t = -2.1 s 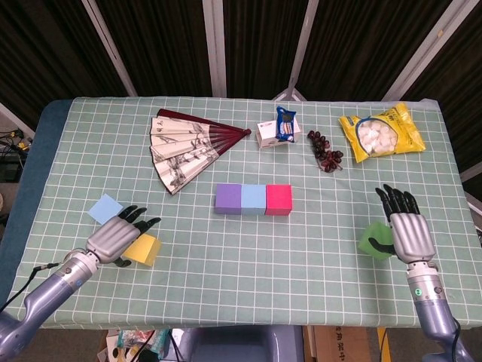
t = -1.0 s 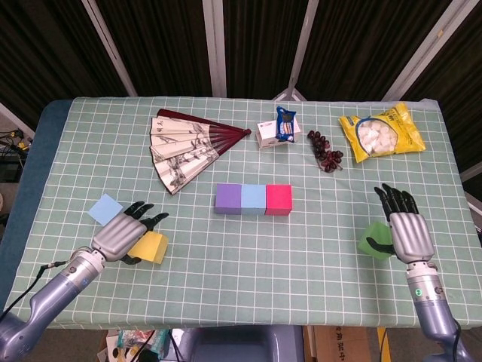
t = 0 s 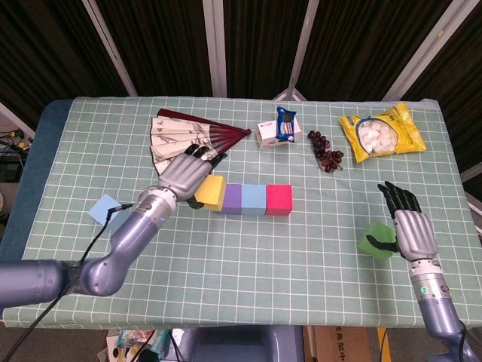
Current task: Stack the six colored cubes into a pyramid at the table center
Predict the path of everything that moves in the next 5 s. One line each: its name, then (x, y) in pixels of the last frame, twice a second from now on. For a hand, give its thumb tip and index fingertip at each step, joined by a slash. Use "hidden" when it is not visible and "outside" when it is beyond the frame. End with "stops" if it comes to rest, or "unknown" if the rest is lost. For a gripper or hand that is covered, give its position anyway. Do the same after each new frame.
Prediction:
yellow cube: (209, 192) (236, 186) (253, 185) (262, 187) (268, 190) (270, 190) stops
left robot hand: (203, 204)/(227, 155) (234, 198)/(251, 148) (252, 197)/(267, 147) (261, 198)/(276, 150) (267, 200)/(282, 153) (269, 201)/(286, 154) stops

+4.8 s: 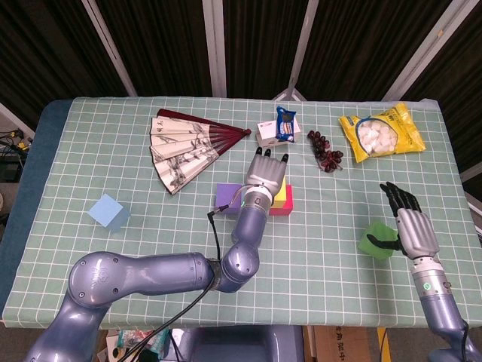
left robot hand: (270, 201)/(286, 155) (270, 201)/(286, 155) (269, 202)/(285, 155) (265, 203)/(280, 152) (237, 204)/(248, 150) (177, 207)/(183, 151) (145, 215)/(163, 164) (107, 234)/(128, 186) (94, 232)/(116, 186) (91, 227)/(114, 183) (105, 227)/(127, 183)

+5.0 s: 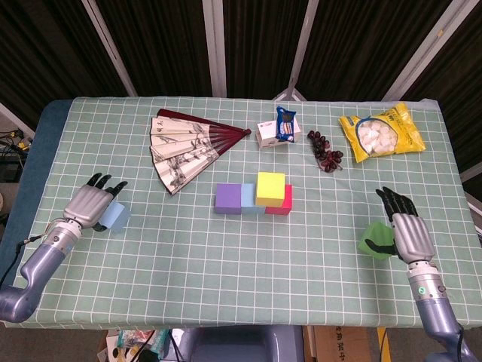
light blue cube: (111, 215) (124, 212) (150, 196) (191, 181) (230, 186) (235, 188) (241, 189) stops
left robot hand: (105, 227)/(127, 183) (119, 224)/(134, 177) (147, 209)/(156, 158) (190, 193)/(196, 141) (230, 198)/(238, 146) (235, 199)/(242, 148) (241, 200)/(247, 149) (242, 199)/(247, 148) (241, 199)/(246, 149) (243, 199)/(247, 150) (246, 198)/(250, 148)

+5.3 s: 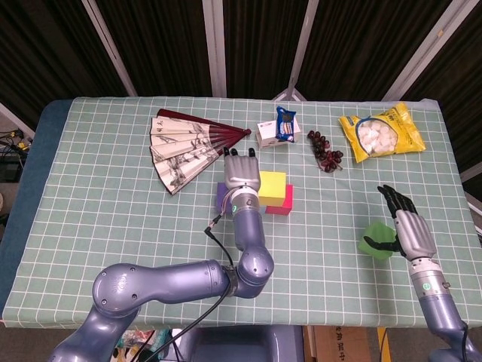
left robot hand: (247, 198)/(252, 149) (250, 199)/(255, 150) (250, 200)/(256, 151) (251, 200)/(256, 151) (251, 200)/(257, 151) (254, 202)/(259, 154) (258, 204)/(264, 154) (262, 207)/(269, 156) (264, 208)/(272, 157) (267, 207)/(274, 155) (268, 209)/(277, 157)

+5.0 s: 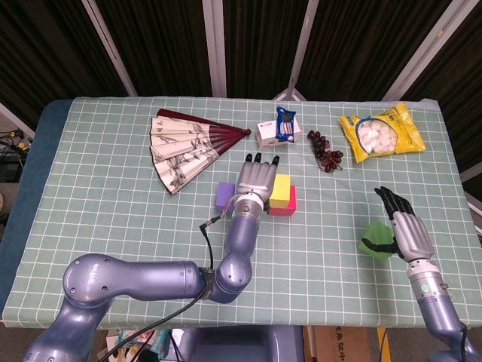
green cube: (378, 241) (378, 241) (378, 241) (378, 241) (378, 241) (378, 241) (378, 241) (378, 241) (379, 238) (380, 234) (377, 226)
left robot hand: (268, 209)/(277, 157) (268, 210)/(277, 158) (266, 210)/(274, 157) (274, 208)/(284, 154) (220, 199)/(227, 137) (148, 209)/(151, 148) (116, 222)/(111, 164) (114, 223)/(106, 164) (113, 223)/(104, 164) stops
right robot hand: (361, 239)/(375, 189) (361, 239)/(375, 189) (361, 239)/(374, 189) (362, 239)/(375, 189) (364, 240)/(376, 189) (366, 243)/(376, 192) (372, 258)/(377, 207) (377, 257)/(382, 209) (375, 253)/(382, 206) (372, 247)/(381, 202) (371, 237)/(380, 194)

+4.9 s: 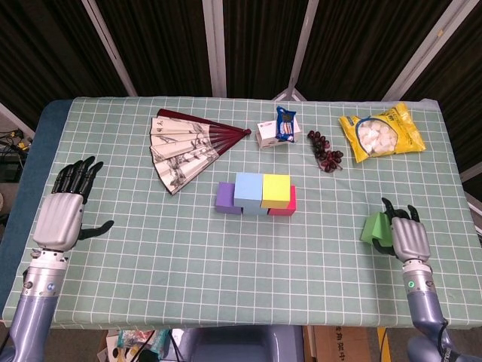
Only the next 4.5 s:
green cube: (380, 230) (361, 208) (316, 174) (271, 169) (271, 173) (271, 179) (269, 180) (266, 181) stops
left robot hand: (113, 222)/(102, 162) (110, 221)/(100, 162) (107, 222)/(98, 163) (102, 218)/(93, 159) (100, 215)/(87, 154) stops
right robot hand: (374, 240)/(383, 198) (356, 221)/(364, 174) (311, 190)/(311, 139) (263, 184)/(253, 133) (261, 187)/(254, 137) (261, 192)/(256, 144) (260, 191)/(256, 143) (256, 192)/(252, 144) stops

